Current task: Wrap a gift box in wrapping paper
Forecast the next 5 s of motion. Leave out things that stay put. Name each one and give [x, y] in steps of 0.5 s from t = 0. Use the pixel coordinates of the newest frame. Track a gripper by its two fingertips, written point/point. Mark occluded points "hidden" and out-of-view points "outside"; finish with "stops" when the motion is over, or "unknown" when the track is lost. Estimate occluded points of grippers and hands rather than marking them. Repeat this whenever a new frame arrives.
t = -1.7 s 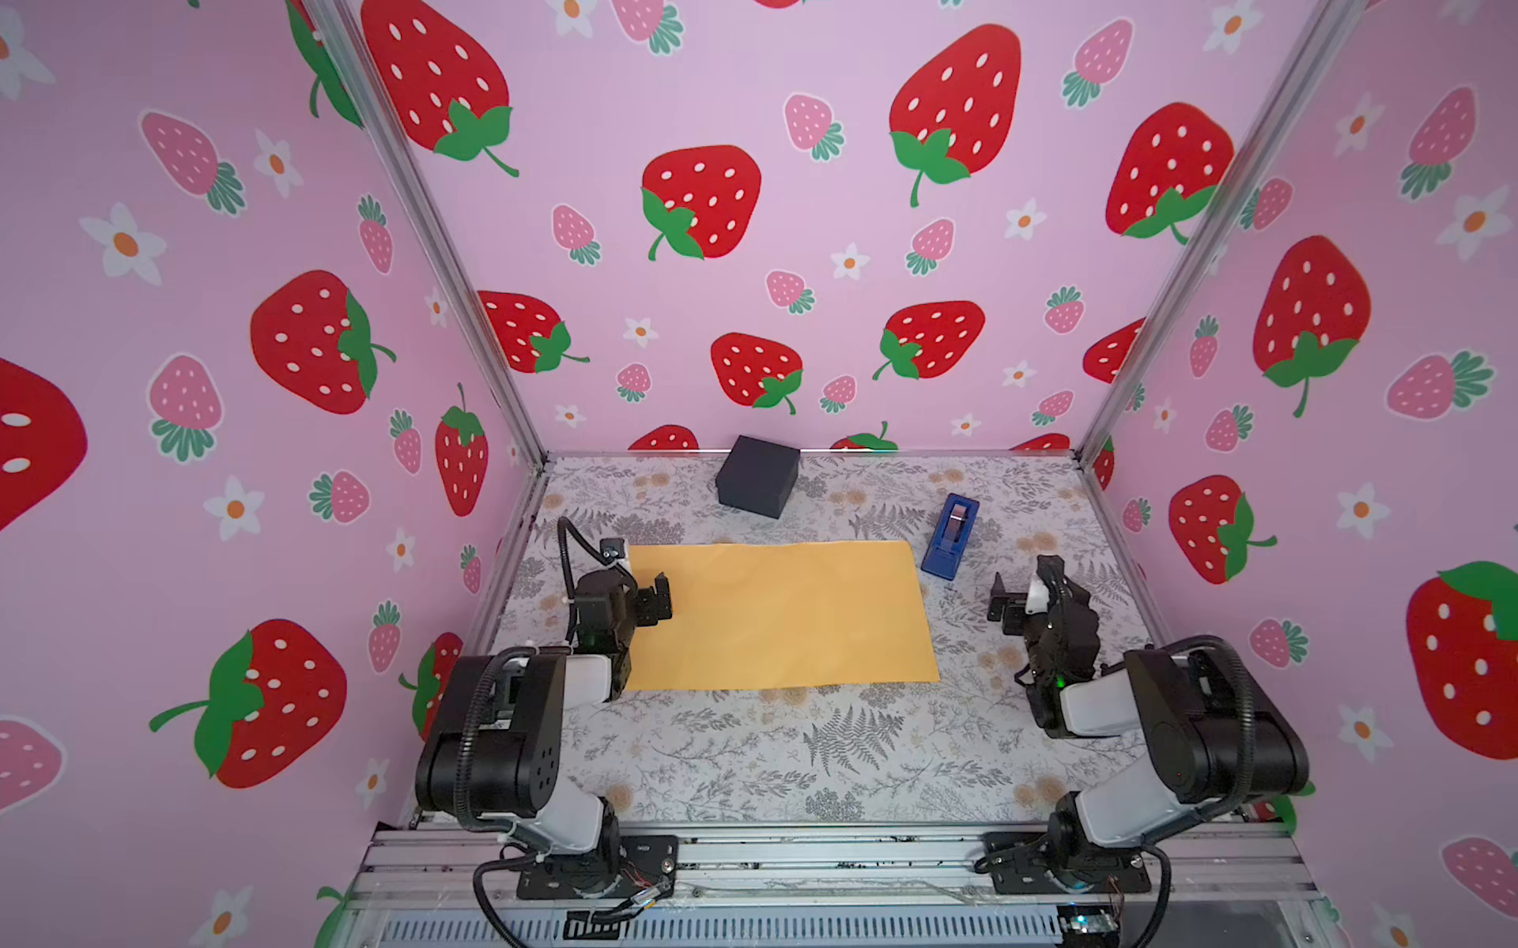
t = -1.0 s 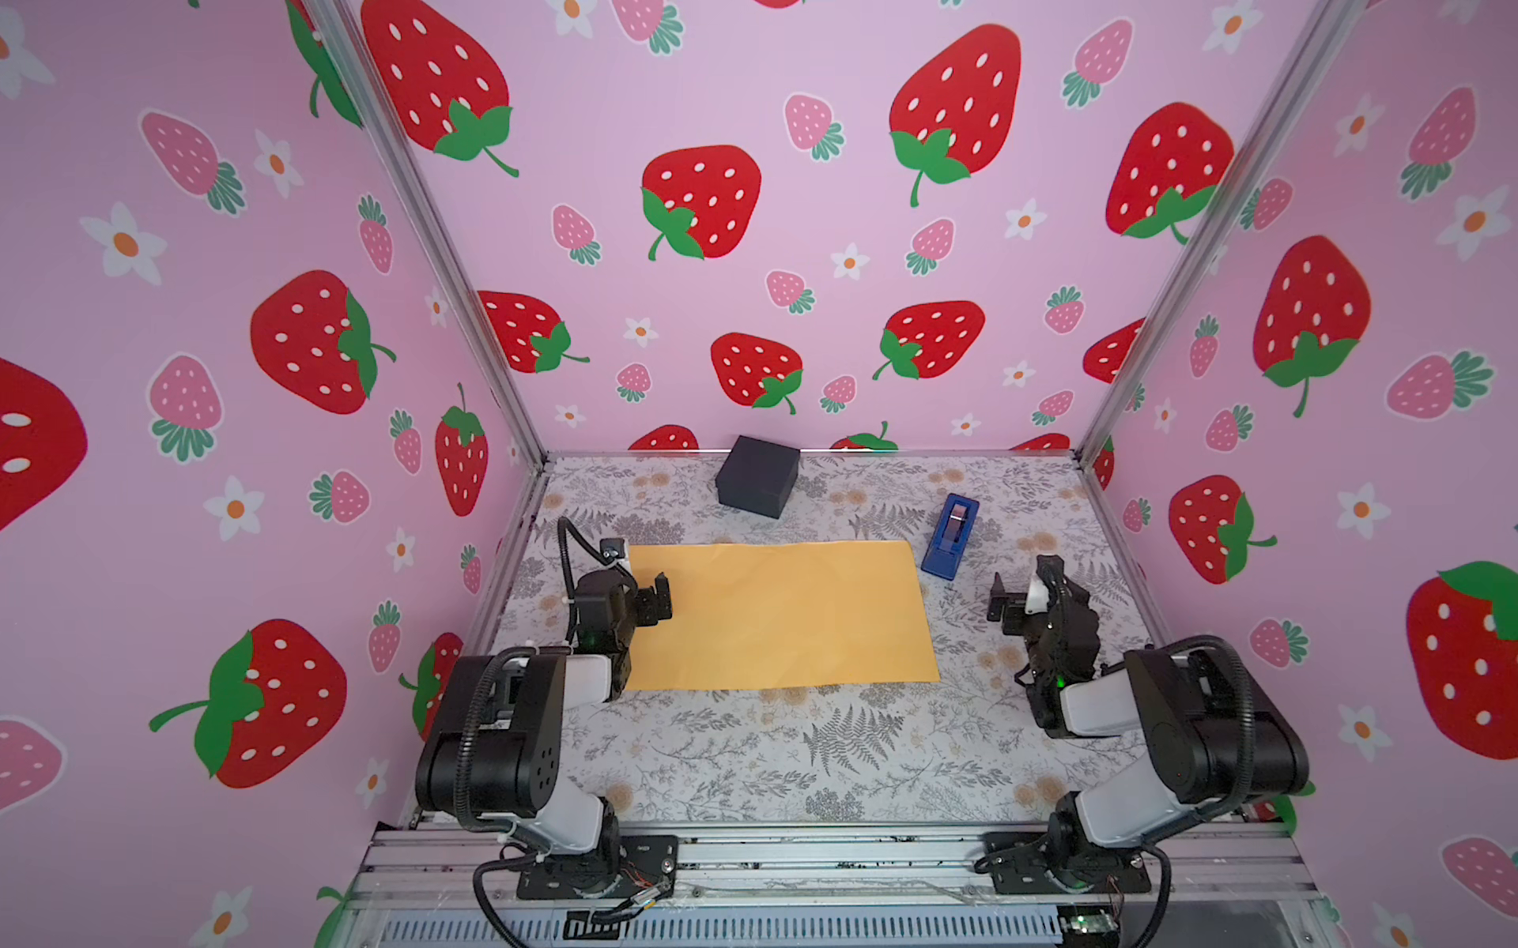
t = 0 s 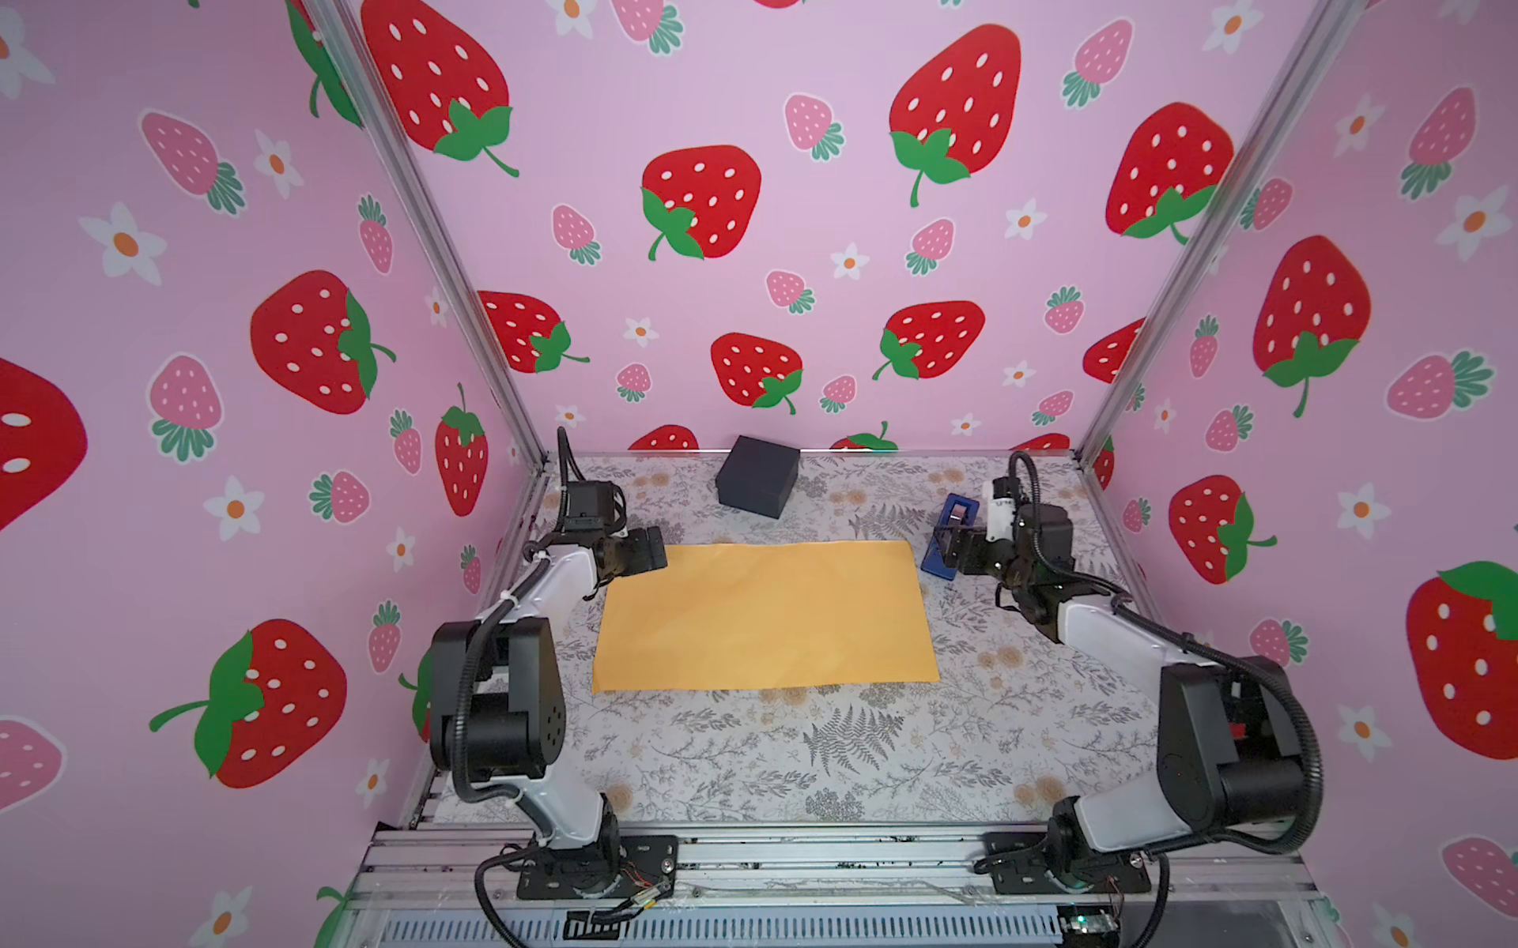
dark gift box: [757, 476] [757, 476] [757, 476] [757, 476] [757, 476] [757, 476] [758, 475] [775, 481] [794, 501] [803, 528] [802, 538]
orange wrapping paper: [766, 616] [766, 616] [766, 616] [770, 633] [778, 662] stops
robot's left gripper: [611, 557]/[660, 547] [655, 533]/[696, 522] [672, 556]/[709, 543] [674, 593]/[711, 577] [684, 617]/[721, 600] [686, 518]/[722, 505] [701, 480]/[732, 469] [726, 484]/[747, 476] [759, 505]/[773, 500] [768, 557]/[785, 550] [752, 563]/[777, 551]
robot's right gripper: [938, 527]/[974, 532] [836, 523]/[863, 524] [820, 532]/[844, 534] [834, 564]/[859, 564] [849, 591]/[876, 590] [832, 527]/[859, 534] [817, 493]/[840, 507] [818, 487]/[840, 502] [815, 487]/[835, 503] [819, 538]/[840, 553] [824, 543]/[842, 555]

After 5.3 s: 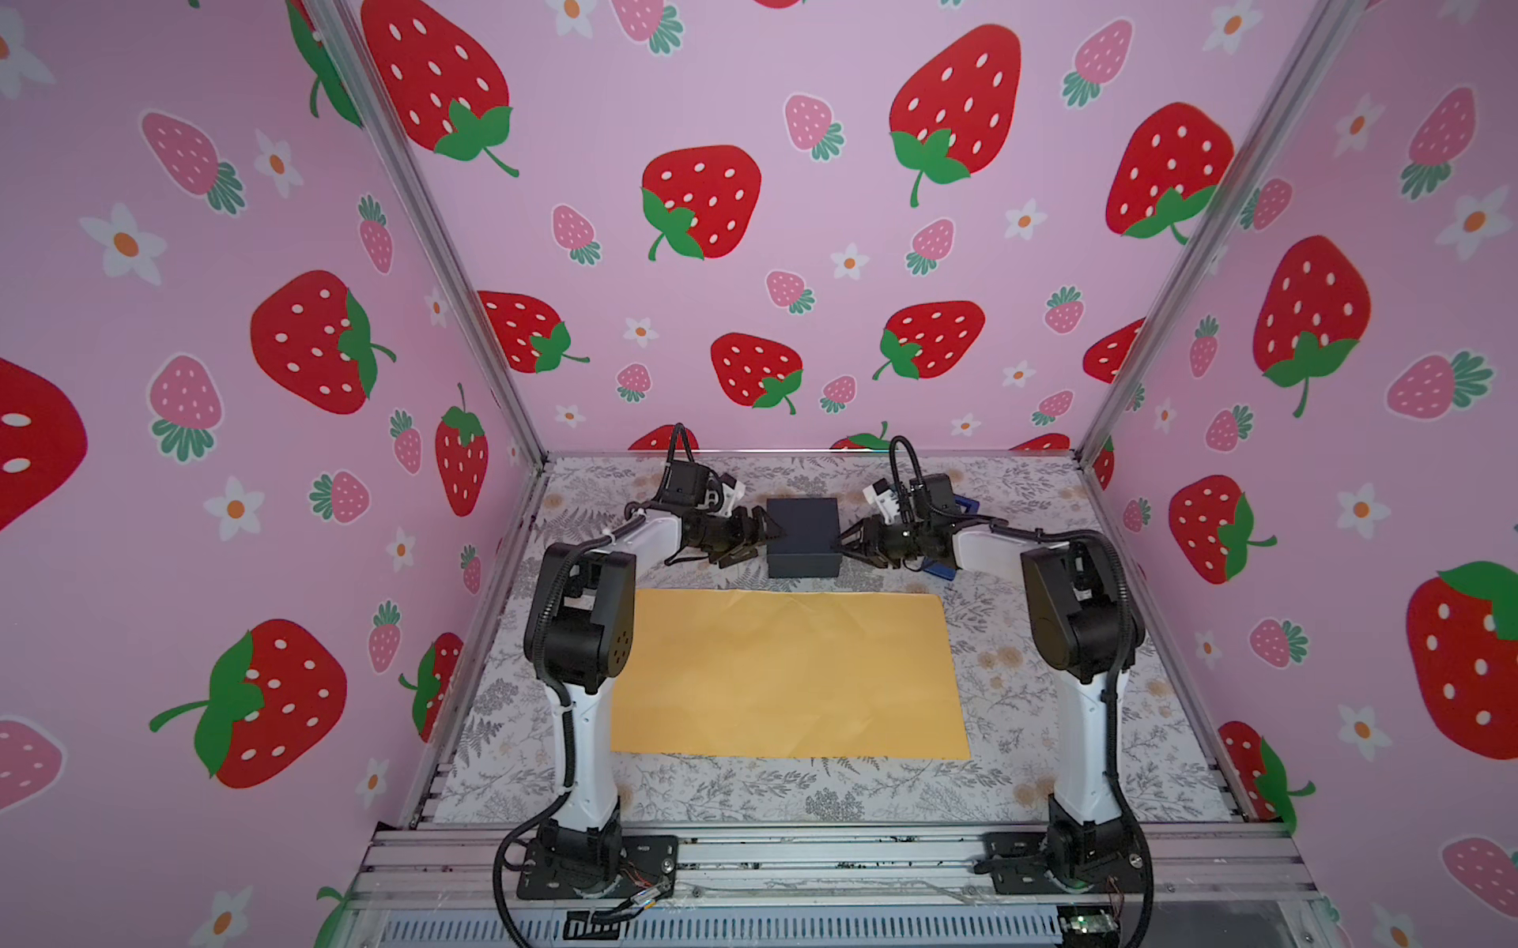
dark gift box: [802, 538] [813, 536] [821, 536] [821, 538] [813, 540] [813, 540] [815, 538] [815, 542] [804, 592] [794, 651] [785, 649]
robot's left gripper: [757, 551]/[783, 535] [759, 554]/[789, 532] [776, 549]/[804, 529] [778, 548]/[808, 529] [772, 552]/[804, 535] [775, 550]/[801, 529] [785, 548]/[809, 525] [787, 543]/[806, 524] [767, 582]/[789, 566] [763, 652]/[785, 635] [750, 650]/[772, 633]
robot's right gripper: [834, 543]/[842, 551] [847, 544]/[852, 550] [856, 537]/[869, 552] [832, 525]/[850, 543] [839, 530]/[846, 543] [848, 527]/[852, 537] [851, 526]/[855, 536] [859, 519]/[871, 539] [886, 523]/[902, 540] [885, 547]/[903, 564] [883, 551]/[902, 567]

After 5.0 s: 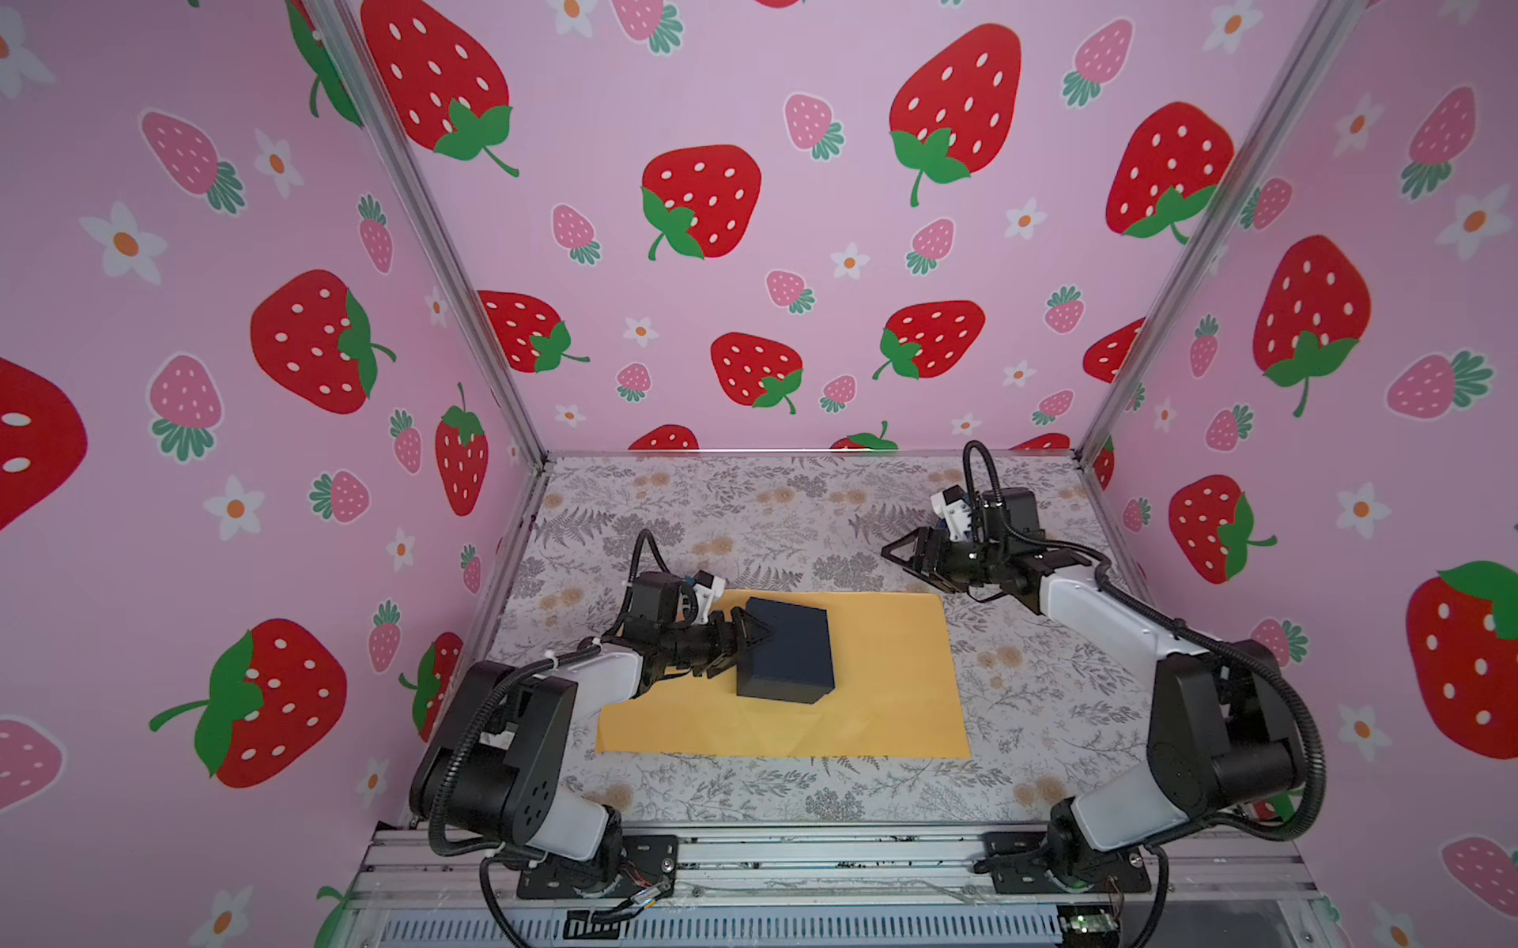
robot's left gripper: [750, 650]/[773, 633] [725, 641]/[759, 620] [737, 641]/[769, 620] [743, 639]/[775, 619] [742, 630]/[776, 611] [730, 612]/[766, 599] [790, 628]/[799, 627] [786, 648]/[792, 647] [787, 648]/[792, 648] [787, 648]/[791, 647] [778, 622]/[788, 621]
robot's right gripper: [883, 551]/[902, 567] [850, 575]/[872, 588] [803, 621]/[827, 632] [799, 620]/[822, 631] [799, 623]/[820, 633] [846, 605]/[867, 617] [936, 597]/[954, 615] [926, 603]/[943, 619] [924, 632]/[938, 650] [925, 656]/[933, 664] [936, 673]/[939, 675]

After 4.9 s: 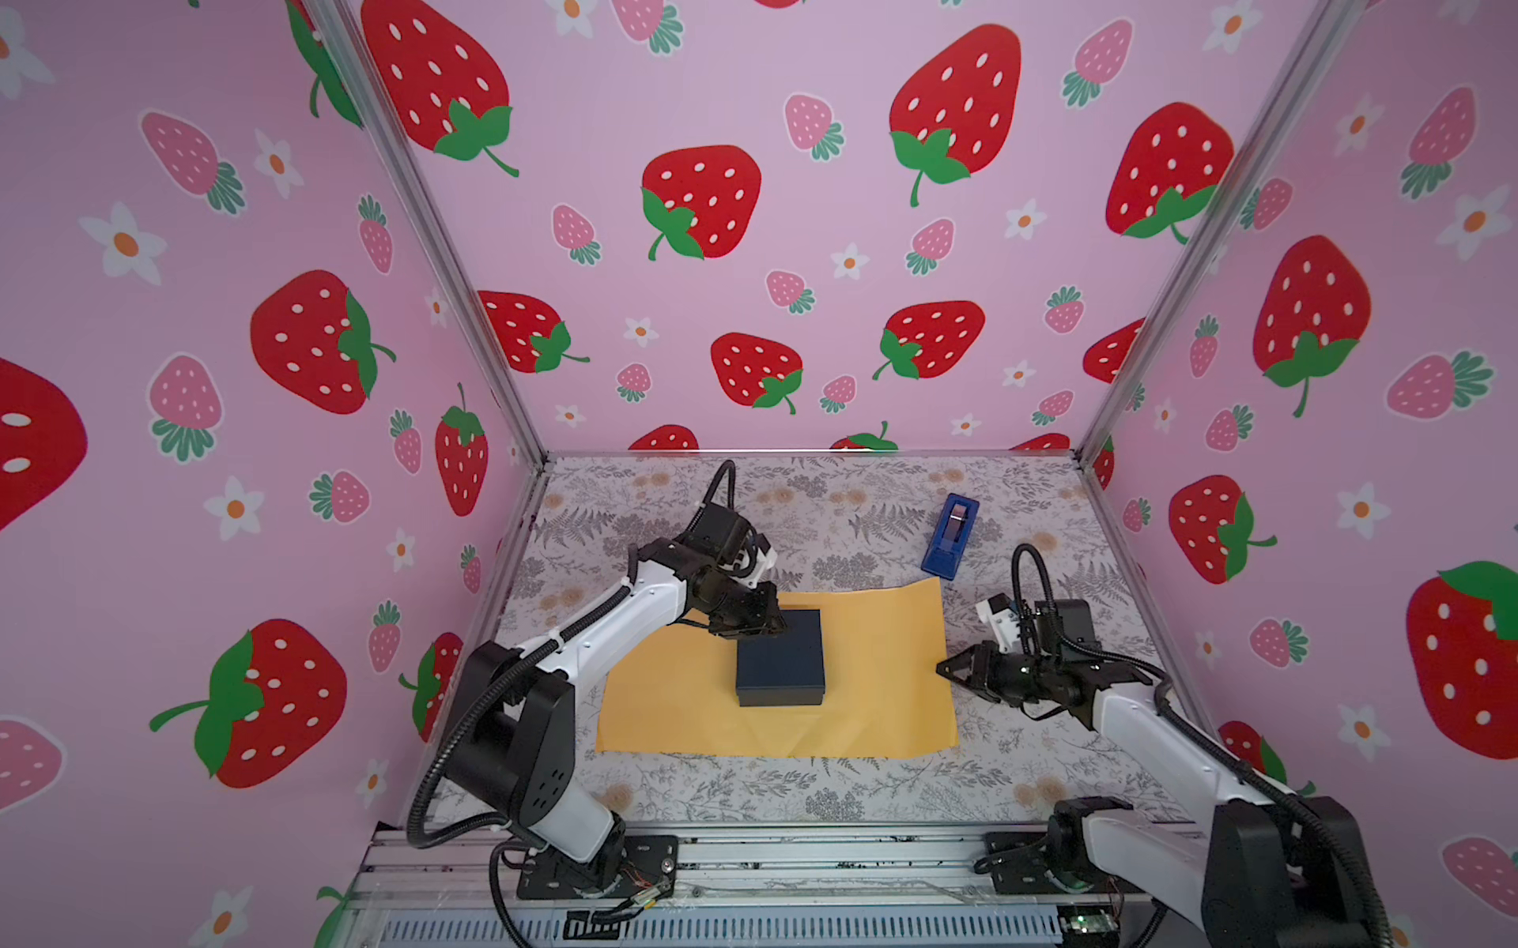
orange wrapping paper: [778, 671] [759, 669] [742, 666] [738, 664] [729, 664] [724, 667] [722, 668] [721, 668] [721, 668] [730, 669] [750, 671]
robot's left gripper: [779, 631]/[787, 630] [790, 600]/[814, 598] [838, 606]/[863, 601] [841, 615]/[841, 615] [795, 610]/[795, 610] [758, 634]/[758, 634] [743, 641]/[743, 641] [713, 642]/[734, 641] [715, 656]/[743, 651] [742, 648]/[757, 644] [766, 650]/[780, 645]
robot's right gripper: [936, 668]/[942, 672] [911, 660]/[911, 660] [845, 647]/[845, 647] [834, 646]/[835, 647] [844, 619]/[858, 624] [810, 630]/[825, 634] [781, 643]/[795, 646] [776, 649]/[790, 652] [776, 649]/[790, 652] [798, 622]/[814, 626] [835, 619]/[860, 631]

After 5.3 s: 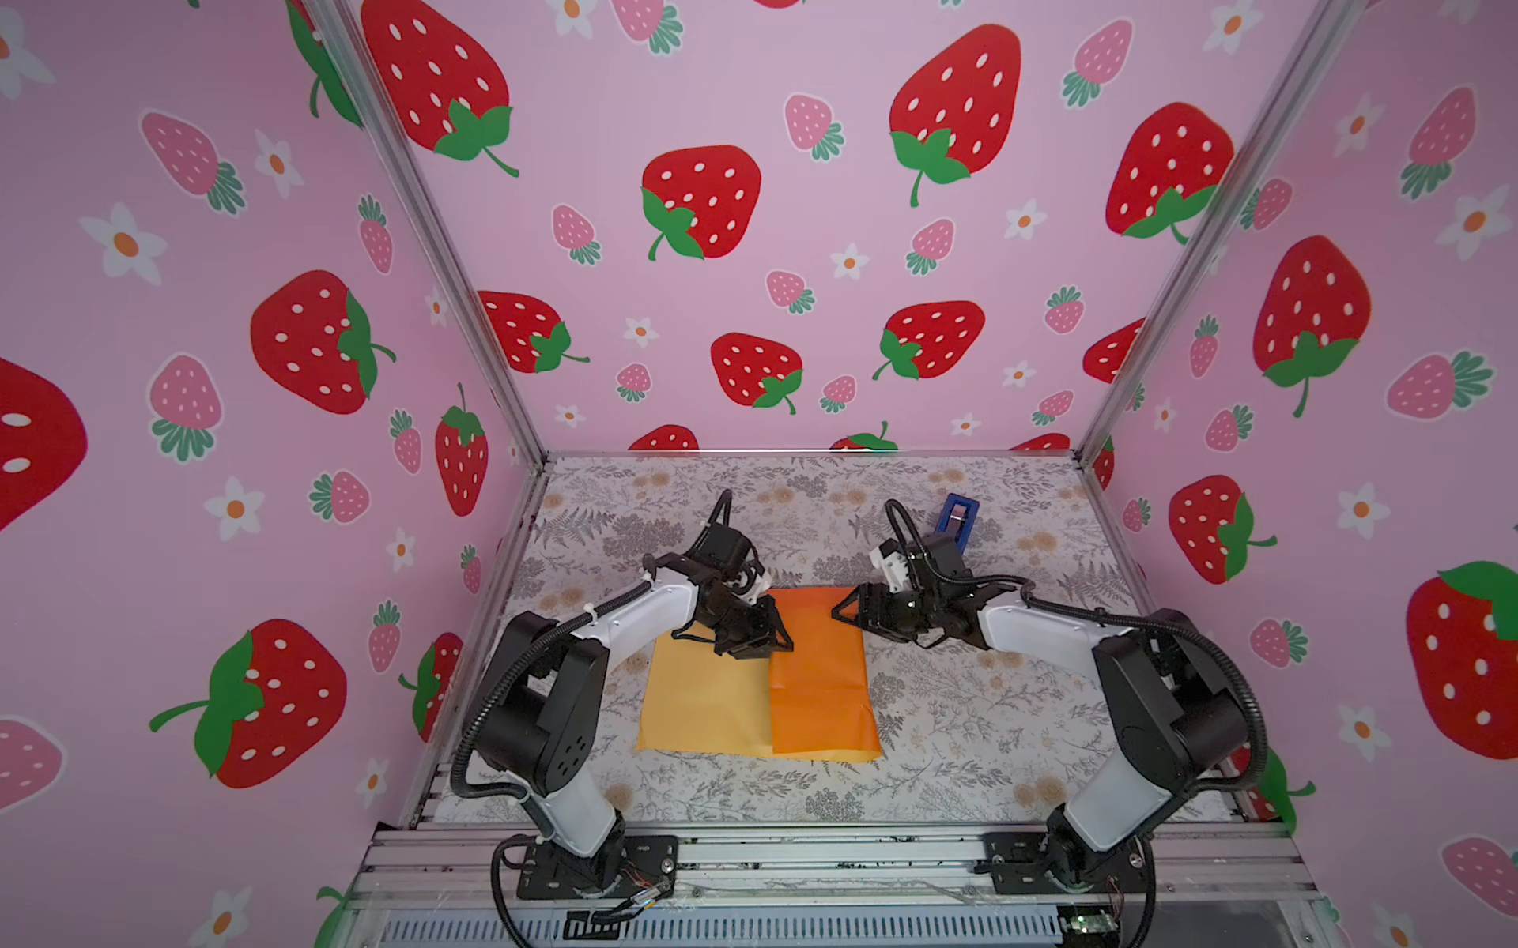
robot's left gripper: [778, 651]/[791, 647] [781, 650]/[794, 646] [783, 645]/[798, 641] [784, 639]/[799, 635] [765, 631]/[787, 627] [696, 614]/[721, 607] [649, 628]/[680, 613] [671, 610]/[696, 596] [678, 630]/[701, 615] [677, 647]/[692, 640] [666, 662]/[683, 657]
robot's right gripper: [832, 613]/[856, 625] [863, 597]/[878, 601] [850, 621]/[874, 627] [819, 632]/[831, 636] [818, 646]/[827, 648] stops

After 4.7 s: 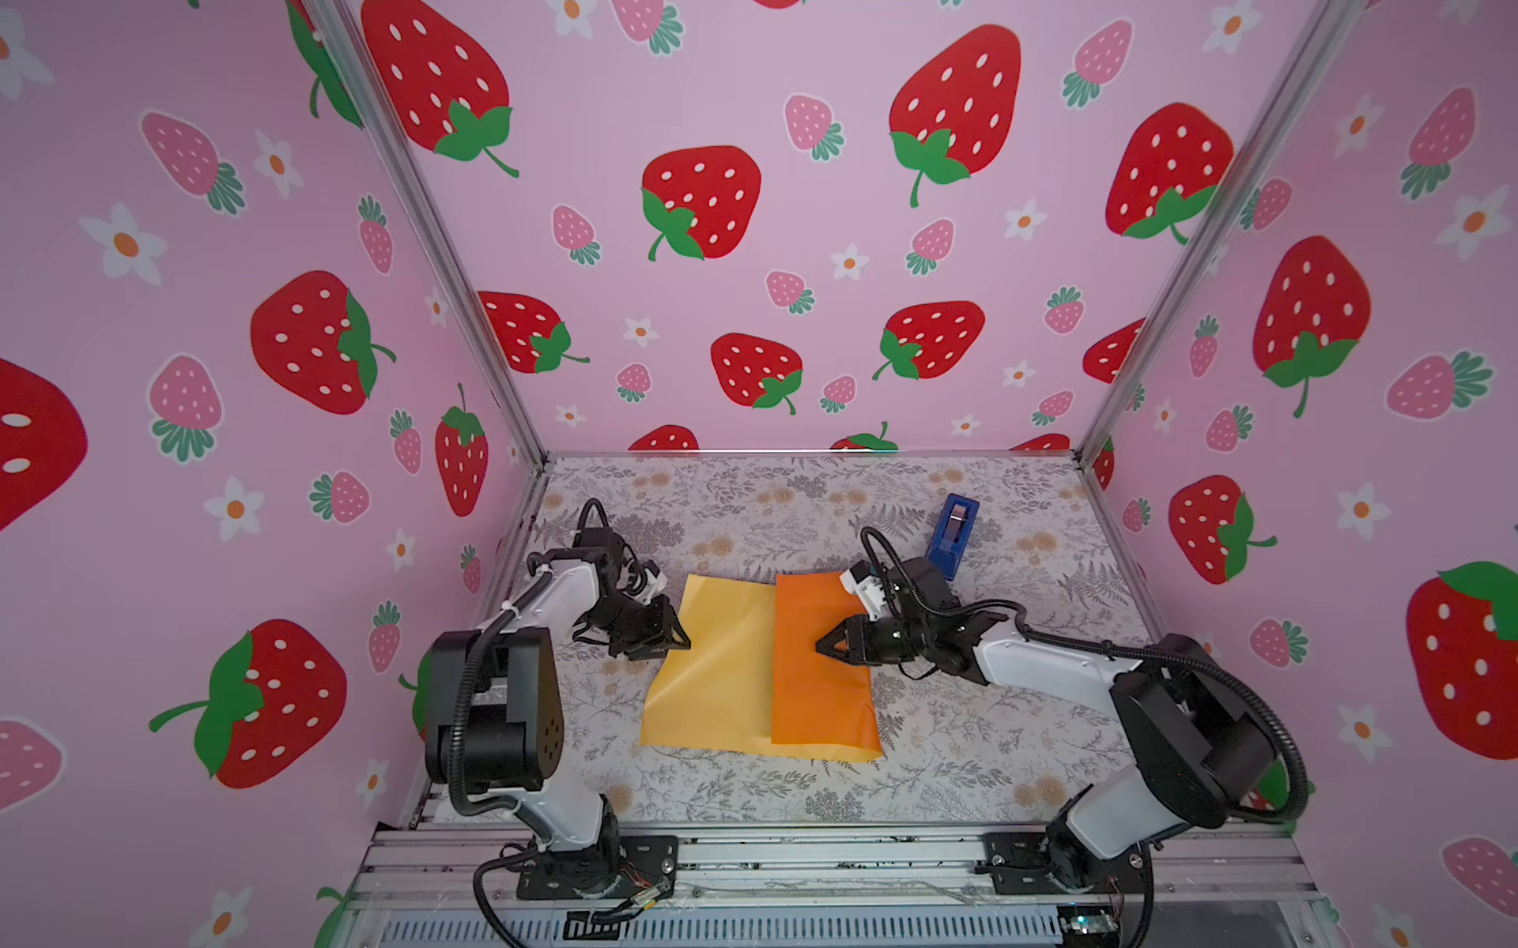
orange wrapping paper: [766, 666] [768, 666] [787, 662] [806, 663] stops
robot's left gripper: [674, 651]/[689, 644] [672, 663]/[678, 661] [706, 623]/[706, 623] [766, 610]/[766, 610] [812, 602]/[812, 602] [834, 604]/[834, 604] [823, 618]/[823, 618] [807, 642]/[807, 642] [806, 644]/[806, 644] [806, 644]/[806, 644] [838, 629]/[838, 629]
robot's right gripper: [816, 648]/[824, 650] [816, 648]/[824, 650] [816, 648]/[824, 650] [816, 648]/[825, 649] [816, 647]/[824, 649] [816, 647]/[824, 649] [815, 647]/[824, 649] [815, 647]/[824, 649] [857, 623]/[873, 630] [852, 647]/[867, 655] [852, 647]/[864, 654]

